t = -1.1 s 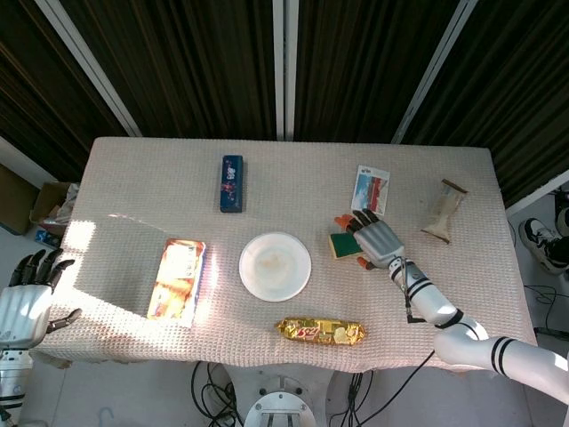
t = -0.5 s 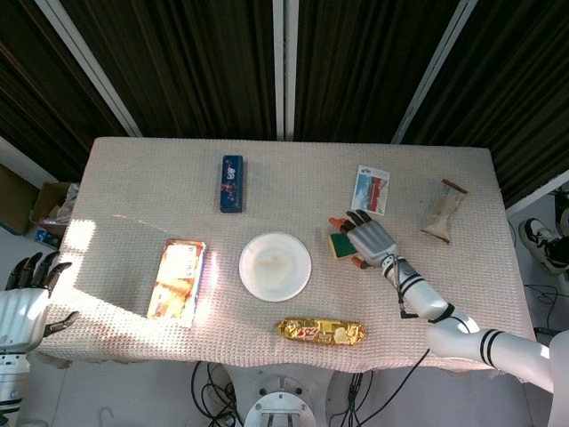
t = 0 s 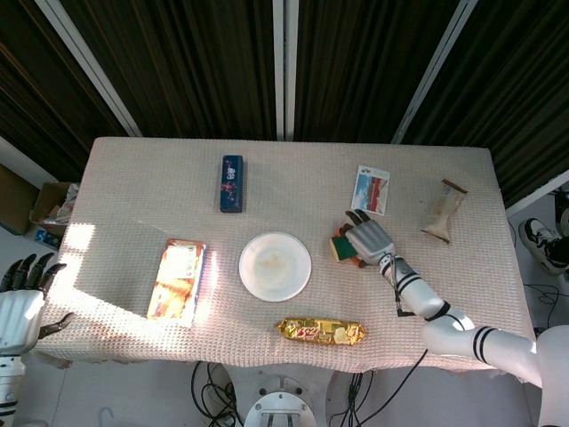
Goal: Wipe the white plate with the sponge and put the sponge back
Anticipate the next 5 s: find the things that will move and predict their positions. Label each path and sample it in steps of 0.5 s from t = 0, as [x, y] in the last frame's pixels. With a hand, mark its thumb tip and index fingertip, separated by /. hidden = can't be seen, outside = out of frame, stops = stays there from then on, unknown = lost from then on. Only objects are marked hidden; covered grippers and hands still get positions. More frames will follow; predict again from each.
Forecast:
green and yellow sponge: [349, 246] [321, 244] [283, 243] [273, 243] [268, 247] [274, 246] [282, 243] [277, 243] [260, 259] [259, 274] [262, 276]
left robot hand: [73, 314]/[66, 265] [71, 315]/[63, 266] [63, 318]/[53, 269] [58, 322]/[48, 272] stops
right robot hand: [350, 257]/[337, 231] [324, 254]/[305, 233] [292, 250]/[263, 241] [288, 245]/[251, 250] [284, 248]/[246, 254] [289, 247]/[252, 252] [296, 245]/[261, 247] [291, 246]/[257, 247] [273, 263]/[239, 265] [265, 284]/[240, 274] [268, 287]/[243, 269]

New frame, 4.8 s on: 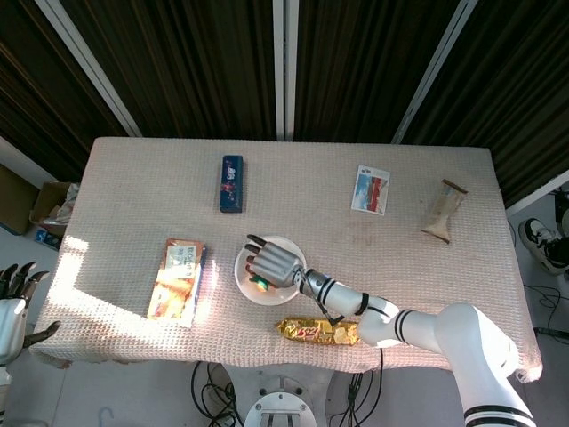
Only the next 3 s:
green and yellow sponge: [265, 274] [257, 278] [261, 264] [295, 242] [325, 244] [332, 245] [332, 245]
left robot hand: [60, 322]/[49, 271] [60, 321]/[50, 271] [60, 322]/[50, 271] [63, 321]/[52, 271] [69, 318]/[60, 268] [73, 312]/[65, 264] [75, 308]/[67, 258]
right robot hand: [271, 286]/[247, 268] [264, 289]/[238, 270] [268, 276]/[243, 257] [300, 255]/[277, 235] [328, 256]/[307, 236] [359, 264]/[337, 228] [441, 269]/[436, 213]

